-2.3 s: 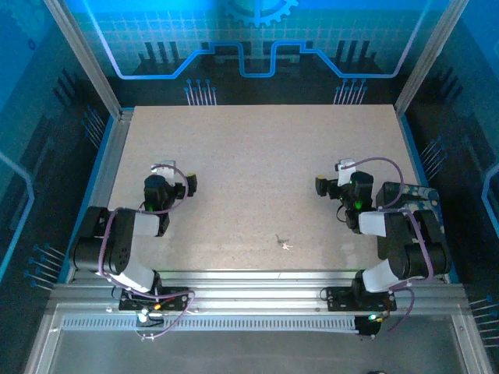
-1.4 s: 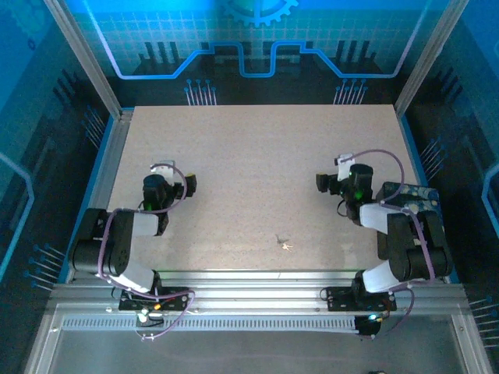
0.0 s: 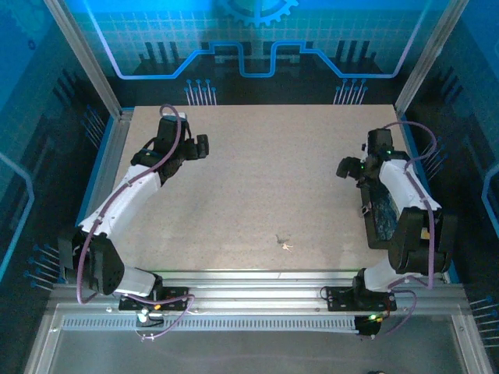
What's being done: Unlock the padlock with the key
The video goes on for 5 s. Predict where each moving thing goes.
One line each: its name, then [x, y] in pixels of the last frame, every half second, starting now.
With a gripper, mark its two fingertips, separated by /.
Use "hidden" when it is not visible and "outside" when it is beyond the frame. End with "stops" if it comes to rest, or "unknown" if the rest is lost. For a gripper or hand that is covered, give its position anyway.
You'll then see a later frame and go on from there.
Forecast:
Starry Night patterned box: [394, 210] [394, 210] [345, 191] [287, 180] [233, 183] [234, 185] [239, 184] [245, 182] stops
small metal padlock: [365, 211] [364, 213] [326, 202] [301, 196] hidden hidden hidden hidden hidden [265, 201] [265, 201]
robot's left gripper: [171, 144]/[200, 142] [171, 141]/[200, 139] [171, 141]/[200, 139] [171, 144]/[200, 142] [192, 151]/[217, 145] [206, 171]/[229, 163] [225, 158]/[246, 150] [245, 150]/[264, 143] [226, 134]/[249, 129] [202, 181]/[227, 176] [203, 183]/[229, 179]
robot's right gripper: [343, 173]/[365, 181] [371, 167]/[393, 180] [339, 169]/[359, 178] [244, 178]/[262, 176] [249, 180]/[268, 179] [250, 192]/[268, 191] [236, 208]/[255, 206] [235, 208]/[254, 208] [258, 208]/[274, 207] [284, 238]/[294, 237] [278, 240]/[287, 239]

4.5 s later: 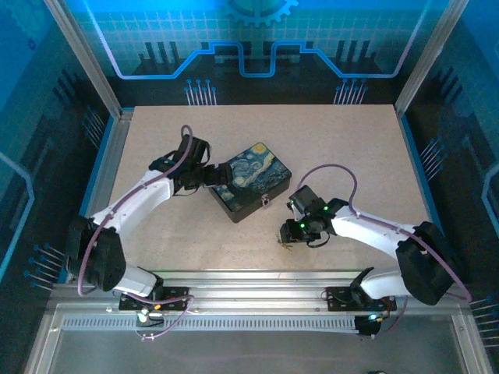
small keys on a ring: [284, 243] [284, 243] [284, 243] [281, 242] [278, 236] [274, 222] [262, 201] [248, 186] [245, 186] stops
robot's left gripper: [202, 181]/[228, 176] [203, 183]/[229, 179] [202, 184]/[228, 179] [208, 189]/[235, 188] [223, 210]/[249, 207] [239, 203]/[259, 195] [244, 204]/[256, 185] [250, 195]/[255, 180] [250, 188]/[253, 179] stops
robot's right gripper: [284, 238]/[294, 237] [278, 240]/[287, 239] [278, 241]/[285, 241] [279, 238]/[279, 238] [279, 230]/[279, 230] [277, 218]/[278, 218] [263, 189]/[264, 189] [252, 179]/[252, 179] stops

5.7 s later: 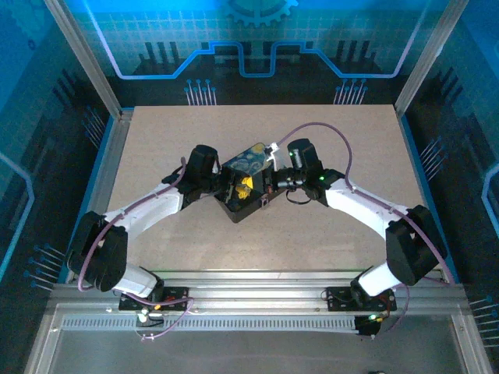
robot's left gripper: [249, 189]/[251, 182] [250, 186]/[251, 183] [249, 184]/[250, 183] [245, 176]/[245, 176] [246, 175]/[246, 174] [244, 174]/[245, 174] [241, 174]/[242, 173] [237, 176]/[240, 172] [212, 179]/[220, 172] [227, 185]/[234, 184] [228, 183]/[235, 184]
robot's right gripper: [249, 182]/[249, 182] [249, 182]/[249, 182] [250, 183]/[250, 183] [252, 184]/[257, 184] [245, 180]/[249, 182] [242, 178]/[244, 179] [240, 177]/[240, 177] [244, 181]/[245, 181] [246, 179]/[252, 178] [263, 169]/[268, 168] [265, 168]/[270, 167]

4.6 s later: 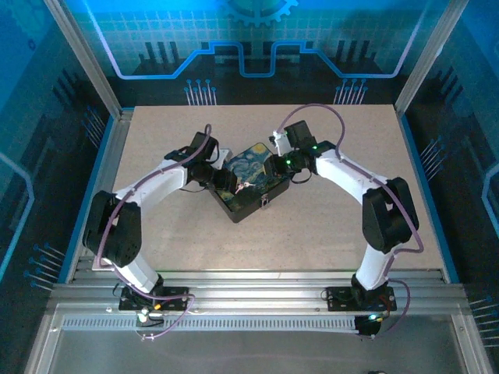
robot's left gripper: [227, 185]/[234, 185] [229, 182]/[235, 183] [232, 181]/[235, 181] [222, 171]/[227, 172] [209, 169]/[214, 167] [208, 168]/[214, 167] [208, 168]/[213, 166] [208, 170]/[213, 169] [209, 171]/[214, 169] stops
robot's right gripper: [266, 169]/[270, 169] [265, 169]/[270, 168] [265, 173]/[269, 172] [249, 177]/[254, 173] [240, 178]/[245, 172] [241, 183]/[245, 177] [242, 180]/[243, 180] [243, 179]/[246, 175] [244, 182]/[250, 175] [243, 188]/[249, 180] [242, 181]/[243, 181]

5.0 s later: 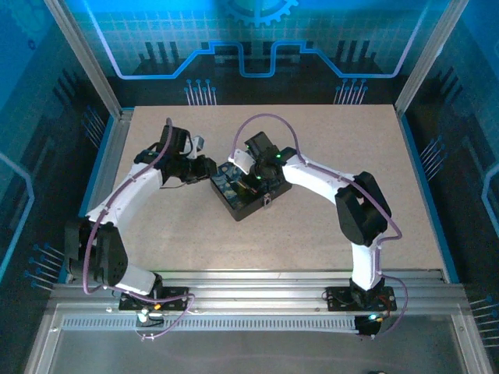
small keys on a ring: [241, 188] [237, 193] [233, 194] [230, 189] [228, 181] [228, 180] [229, 178] [229, 175] stops
robot's left gripper: [211, 174]/[216, 172] [221, 190]/[226, 187] [210, 198]/[218, 190] [214, 196]/[222, 185] [222, 181]/[226, 163] [229, 179]/[232, 160] [230, 177]/[232, 159] [231, 177]/[232, 160] [230, 177]/[231, 161] [229, 175]/[230, 163] [228, 174]/[229, 165]
robot's right gripper: [242, 181]/[243, 181] [242, 187]/[242, 187] [231, 198]/[231, 197] [231, 186]/[231, 186] [230, 176]/[230, 175] [230, 176]/[231, 175] [231, 170]/[232, 170] [233, 167]/[233, 167] [233, 168]/[233, 167] stops

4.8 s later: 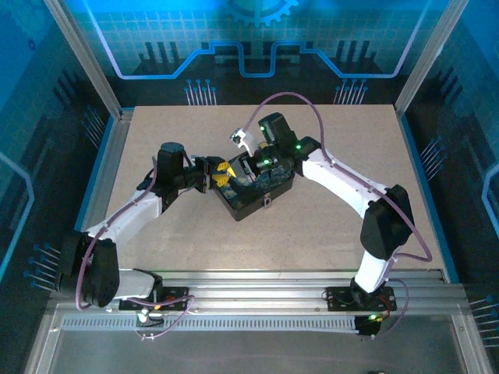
robot's left gripper: [228, 175]/[229, 165] [228, 173]/[228, 166] [228, 171]/[228, 166] [228, 167]/[228, 167] [226, 168]/[226, 168] [224, 172]/[224, 172] [223, 172]/[223, 172] stops
robot's right gripper: [230, 170]/[231, 170] [231, 170]/[231, 170] [231, 170]/[231, 170] [231, 170]/[231, 170] [232, 174]/[236, 171] [226, 182]/[231, 174] [227, 179]/[231, 170] [230, 178]/[233, 170] [224, 183]/[225, 175] [224, 179]/[225, 175] [224, 176]/[224, 176]

